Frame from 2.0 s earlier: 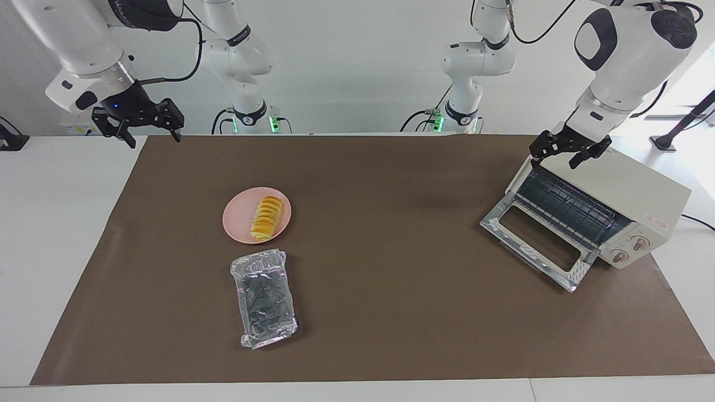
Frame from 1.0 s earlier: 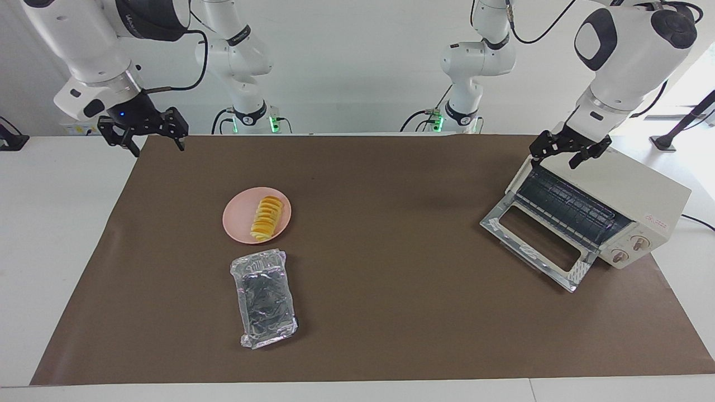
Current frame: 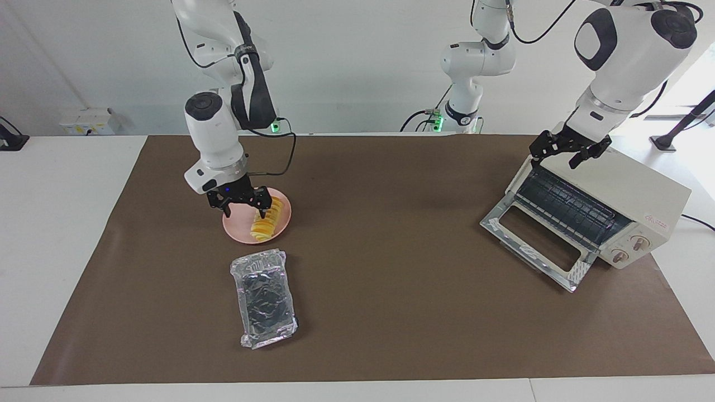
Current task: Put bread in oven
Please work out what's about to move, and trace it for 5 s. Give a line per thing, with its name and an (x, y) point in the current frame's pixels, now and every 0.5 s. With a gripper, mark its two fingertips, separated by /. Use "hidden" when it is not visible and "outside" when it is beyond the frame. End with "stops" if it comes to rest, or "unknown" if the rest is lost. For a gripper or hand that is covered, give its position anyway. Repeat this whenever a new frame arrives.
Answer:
yellow ridged bread loaf: (267, 218) (267, 218) (267, 218) (266, 218) (266, 220) (254, 225) (243, 230) (240, 255) (249, 282) (261, 292) (270, 298)
robot's right gripper: (231, 217)/(263, 218) (238, 226)/(268, 227) (248, 226)/(278, 225) (248, 230)/(274, 227) (258, 232)/(265, 232) (253, 231)/(257, 230) (233, 240)/(237, 240) (230, 267)/(234, 266) (243, 297)/(247, 296) (255, 307)/(259, 305) (268, 310)/(278, 305)

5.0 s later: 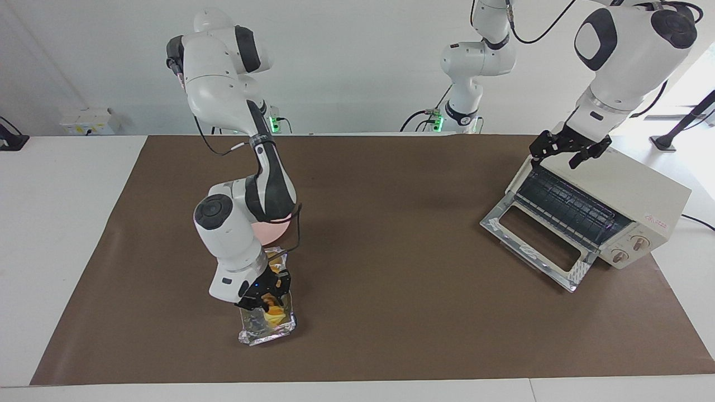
yellow ridged bread loaf: (270, 298) (268, 295) (268, 295) (268, 295) (268, 295) (269, 294) (274, 288) (301, 277) (347, 265) (381, 250) (400, 235)
aluminium foil tray: (264, 296) (265, 295) (265, 295) (265, 295) (265, 295) (266, 293) (272, 287) (299, 277) (345, 264) (380, 248) (400, 231)
robot's right gripper: (267, 310)/(279, 304) (235, 304)/(270, 289) (209, 310)/(246, 298) (210, 314)/(243, 303) (219, 309)/(249, 297) (235, 303)/(241, 301) (247, 300)/(248, 300) (269, 280)/(270, 279) (319, 263)/(320, 263) (357, 248)/(358, 248) (378, 233)/(379, 233)

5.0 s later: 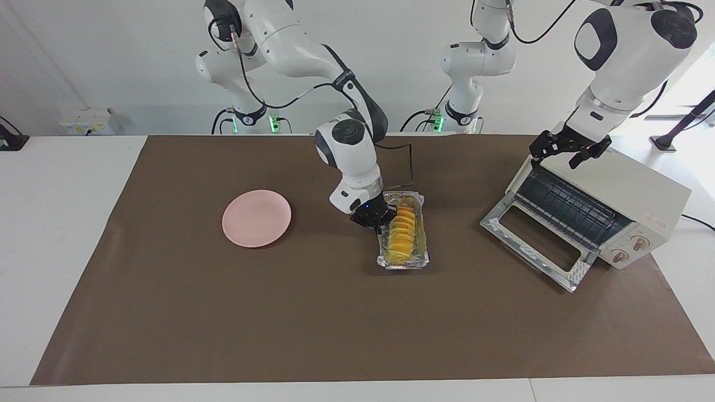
yellow ridged bread loaf: (402, 233) (397, 237) (397, 237) (397, 237) (397, 237) (397, 237) (397, 237) (397, 237) (397, 237) (408, 234) (456, 234)
aluminium foil tray: (402, 230) (398, 233) (398, 233) (398, 233) (398, 233) (398, 233) (398, 233) (398, 233) (398, 233) (410, 233) (458, 231)
robot's left gripper: (536, 165)/(571, 166) (534, 165)/(569, 166) (522, 166)/(558, 166) (466, 174)/(502, 173) (398, 205)/(430, 202) (363, 222)/(392, 220) (364, 226)/(388, 224) (366, 229)/(387, 228) (373, 233)/(381, 232) (379, 233)/(379, 233) (430, 238)/(430, 237)
robot's right gripper: (378, 234)/(378, 234) (373, 235)/(380, 235) (349, 231)/(378, 232) (295, 221)/(327, 224) (206, 224)/(242, 219) (153, 203)/(192, 194) (145, 157)/(184, 148) (128, 144)/(170, 136) (119, 136)/(163, 130) stops

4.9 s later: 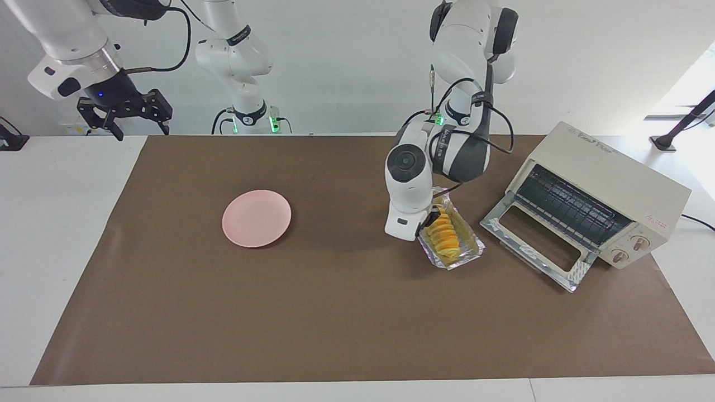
yellow ridged bread loaf: (442, 233) (511, 236) (541, 230) (554, 219) (559, 211) (559, 210) (562, 207) stops
aluminium foil tray: (445, 230) (514, 234) (545, 230) (558, 220) (563, 211) (564, 210) (567, 207) stops
robot's left gripper: (418, 235)/(418, 235) (491, 249)/(492, 248) (522, 245)/(523, 244) (537, 233)/(537, 232) (542, 221)/(543, 221) (543, 221)/(544, 221) (547, 220)/(548, 219) (549, 217)/(550, 217) (549, 214)/(551, 213) (544, 220)/(560, 206) (539, 224)/(562, 204)

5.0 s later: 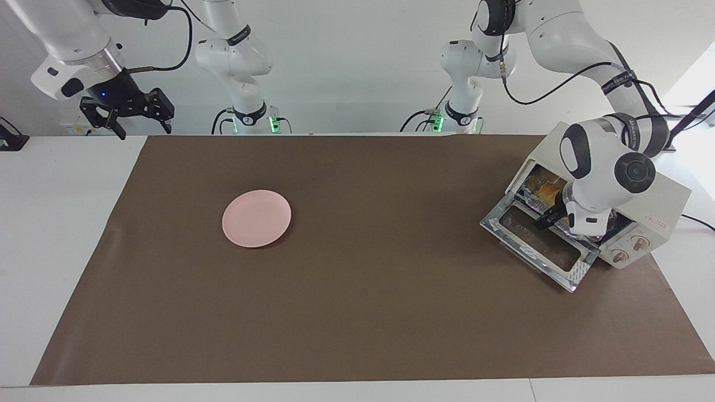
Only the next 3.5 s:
robot's left gripper: (539, 224)/(562, 204) (545, 223)/(568, 203) (557, 221)/(584, 202) (597, 196)/(629, 183) (611, 166)/(642, 156) (588, 168)/(621, 161) (569, 169)/(603, 165) (552, 166)/(588, 164)

